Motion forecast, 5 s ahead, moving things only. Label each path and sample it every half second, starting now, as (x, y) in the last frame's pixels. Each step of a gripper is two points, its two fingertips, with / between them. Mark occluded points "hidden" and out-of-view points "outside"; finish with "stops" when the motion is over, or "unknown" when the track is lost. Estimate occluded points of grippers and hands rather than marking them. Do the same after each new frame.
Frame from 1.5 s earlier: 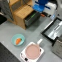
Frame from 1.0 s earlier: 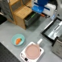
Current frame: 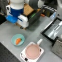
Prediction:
orange toy carrot: (19, 41) (19, 41) (19, 41) (19, 41) (19, 41) (19, 41) (19, 41) (19, 42) (20, 43) (19, 43) (19, 43)
gripper: (14, 23)/(21, 28) (5, 31)/(12, 36) (5, 30)/(12, 35) (8, 32)/(15, 36) (10, 33)/(16, 38) (12, 35)/(18, 39) (15, 37)/(21, 41) (16, 38)/(22, 42) (16, 37)/(22, 41) (16, 38)/(21, 42) (15, 39)/(21, 43)

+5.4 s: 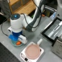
orange toy carrot: (19, 43) (18, 42) (17, 42) (16, 40) (16, 39) (18, 42) (23, 47) (27, 50) (28, 52) (29, 53) (29, 53)
gripper: (15, 39)/(21, 43) (18, 41)/(20, 42) (17, 40)/(20, 42) (16, 38)/(19, 40) (15, 37)/(18, 39) (17, 39)/(20, 41) (23, 45)/(26, 47) (28, 48)/(31, 50) (29, 50)/(32, 53) (29, 51)/(32, 53) (29, 51)/(32, 53)

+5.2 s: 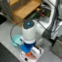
orange toy carrot: (29, 53) (31, 54) (31, 54) (32, 53) (32, 53) (32, 53) stops
gripper: (29, 51)/(32, 53) (29, 50)/(34, 54) (28, 49)/(34, 55) (25, 43)/(32, 49) (18, 37)/(25, 42) (10, 32)/(17, 36) (5, 31)/(12, 34) (5, 32)/(12, 35) (9, 33)/(15, 36) (11, 34)/(18, 37) (12, 37)/(19, 40)

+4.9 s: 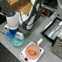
teal bowl: (18, 41) (18, 41) (18, 41) (18, 40) (19, 39) (18, 37) (19, 35) (23, 34) (27, 32) (32, 29) (40, 25)
gripper: (12, 36)/(19, 39) (12, 37)/(19, 40) (13, 38)/(18, 40) (15, 39)/(15, 39) (14, 38)/(15, 38) (13, 34)/(14, 34) (14, 33)/(14, 33) (17, 32)/(17, 33) (21, 31)/(21, 31) (26, 28)/(27, 28) (34, 24)/(34, 24)

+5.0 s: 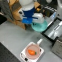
teal bowl: (40, 25) (44, 24) (48, 23) (50, 22) (53, 23) (57, 24) (58, 25) (60, 28) (61, 30) stops
gripper: (34, 24)/(34, 24) (38, 23)/(38, 23) (42, 23)/(42, 23) (44, 21)/(44, 21) (46, 20)/(47, 21) (50, 22)/(50, 22) (52, 24)/(52, 24) (54, 26)/(54, 26) (54, 26)/(55, 26) (51, 24)/(58, 26) (50, 22)/(57, 25)

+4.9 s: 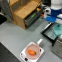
gripper: (50, 23)/(58, 26) (48, 21)/(56, 24) (45, 23)/(53, 27) (37, 28)/(45, 32) (34, 32)/(41, 38) (28, 39)/(32, 46) (28, 41)/(32, 49) (29, 42)/(33, 50) (30, 45)/(32, 54) (30, 45)/(30, 54) (31, 46)/(31, 55)

